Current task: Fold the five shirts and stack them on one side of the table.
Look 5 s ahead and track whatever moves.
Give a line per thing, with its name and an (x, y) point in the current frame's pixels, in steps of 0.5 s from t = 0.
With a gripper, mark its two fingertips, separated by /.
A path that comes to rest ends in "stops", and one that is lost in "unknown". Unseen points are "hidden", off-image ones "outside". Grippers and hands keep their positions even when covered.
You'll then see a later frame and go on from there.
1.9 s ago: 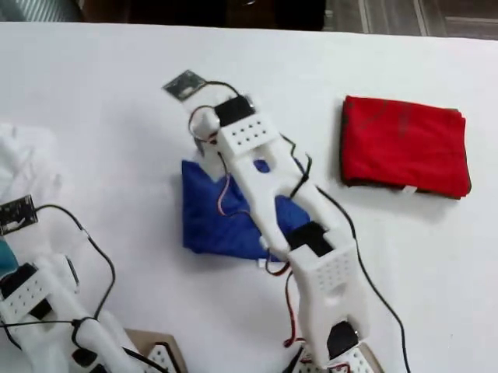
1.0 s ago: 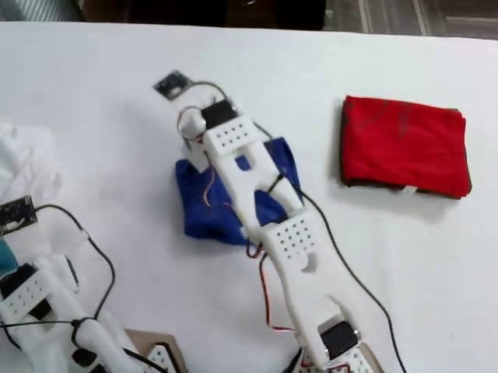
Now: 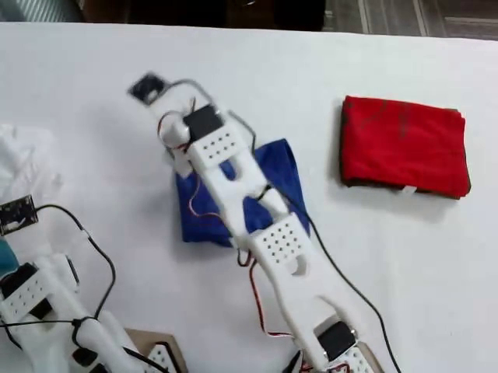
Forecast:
right gripper: (184, 176)/(191, 171) (204, 199)/(211, 194) (218, 252)/(225, 247) (257, 179)/(265, 175) (284, 158)/(291, 155) (286, 181)/(294, 178) (288, 204)/(296, 201) (296, 215)/(304, 213) (299, 203)/(307, 201) (281, 200)/(296, 197) (267, 197)/(290, 190)

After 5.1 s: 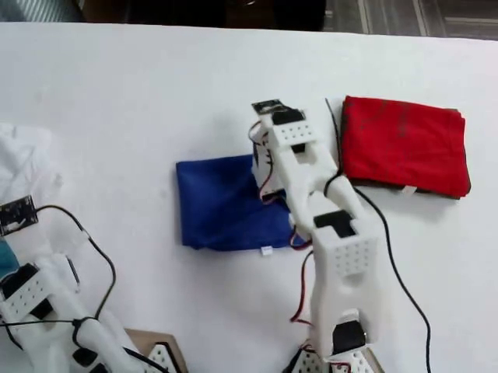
blue folded shirt: (242, 201) (239, 201) (253, 181) (322, 142) (389, 120) (405, 126) (408, 133) stops
right gripper: (265, 196)/(289, 189) (261, 189)/(271, 186) (277, 163)/(286, 161) (332, 141)/(340, 139) (401, 131)/(408, 129) (432, 135)/(440, 132) (444, 138)/(460, 135) (418, 136)/(442, 134) (373, 136)/(398, 134) (387, 149)/(412, 146) (389, 157)/(414, 152)

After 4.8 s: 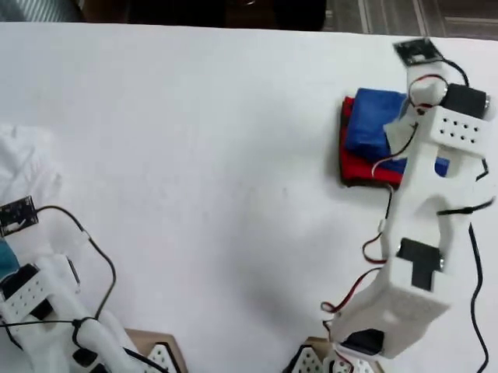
left gripper: (78, 286)/(72, 291) (78, 286)/(72, 291) (78, 286)/(72, 291) (78, 286)/(72, 291) (78, 286)/(72, 291) (78, 286)/(72, 291) (78, 286)/(72, 291) (78, 286)/(72, 291) (78, 286)/(72, 291) (81, 278)/(68, 285) (84, 267)/(64, 278)
right gripper: (395, 157)/(421, 153) (379, 158)/(404, 150) (364, 159)/(387, 147) (365, 156)/(386, 142) (381, 150)/(391, 144) (378, 151)/(385, 146) (379, 153)/(388, 149) (382, 154)/(393, 151) (385, 156)/(399, 153) (364, 168)/(380, 164) (336, 183)/(356, 177)

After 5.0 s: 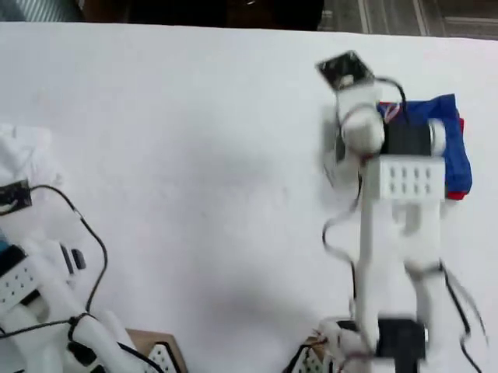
white shirt: (23, 185) (23, 185) (23, 185) (23, 185) (30, 183) (58, 176) (116, 186) (146, 199) (156, 203) (163, 205) (163, 206)
left gripper: (84, 267)/(64, 278) (65, 245)/(43, 255) (45, 222)/(23, 233) (26, 200)/(2, 210) (53, 196)/(33, 200) (99, 168)/(92, 168) (172, 199)/(165, 195) (177, 213)/(155, 207) (128, 190)/(95, 188) (97, 184)/(62, 184) (74, 211)/(50, 209)
right gripper: (336, 183)/(356, 177) (331, 211)/(347, 205) (327, 238)/(339, 233) (322, 265)/(331, 261) stops

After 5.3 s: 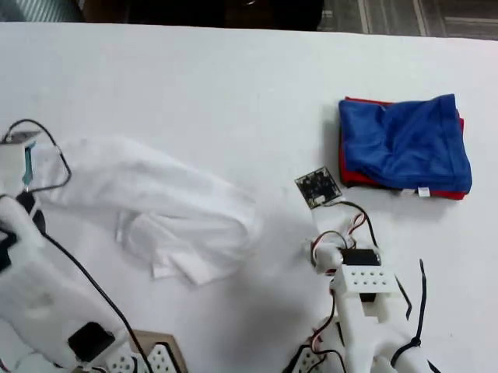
white shirt: (161, 205) (161, 205) (161, 205) (157, 209) (147, 218) (139, 228) (138, 228) (138, 231) (165, 211) (185, 196) (186, 225)
left gripper: (43, 232)/(26, 231) (79, 186)/(42, 190) (75, 145)/(47, 155) (58, 158)/(42, 162) (38, 209)/(31, 210) (33, 277)/(26, 278) (31, 278)/(24, 279) (29, 277)/(22, 278) (40, 244)/(33, 244) (58, 227)/(51, 226) (86, 265)/(69, 256)
right gripper: (320, 267)/(328, 263) (320, 267)/(328, 263) (320, 267)/(328, 263) (320, 267)/(328, 263) (313, 251)/(327, 243) (291, 230)/(312, 216) (228, 223)/(248, 205) (196, 227)/(207, 217) (259, 170)/(266, 165) (285, 170)/(293, 165) (302, 235)/(310, 230)

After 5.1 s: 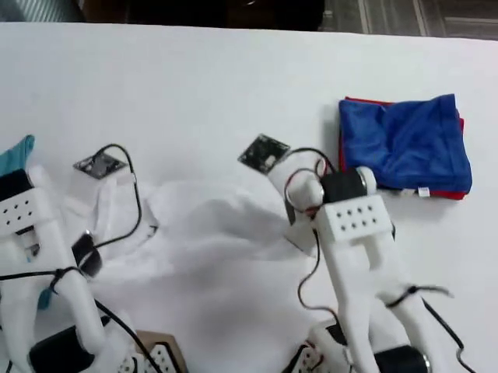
white shirt: (185, 233) (185, 235) (185, 235) (185, 235) (185, 235) (185, 235) (188, 234) (195, 234) (189, 235) (176, 239) (165, 242)
left gripper: (92, 276)/(72, 265) (96, 209)/(57, 207) (117, 263)/(76, 245) (103, 279)/(75, 263) (97, 282)/(69, 270) (89, 281)/(63, 272) (74, 266)/(56, 258) (30, 204)/(24, 202) (23, 231)/(16, 228) (32, 257)/(25, 255) (40, 278)/(33, 277)
right gripper: (305, 251)/(314, 246) (303, 238)/(321, 221) (303, 246)/(315, 234) (302, 249)/(313, 239) (302, 250)/(313, 240) (302, 250)/(313, 240) (302, 250)/(313, 240) (302, 250)/(313, 240) (300, 246)/(313, 236) (254, 261)/(270, 245) (216, 272)/(235, 253)

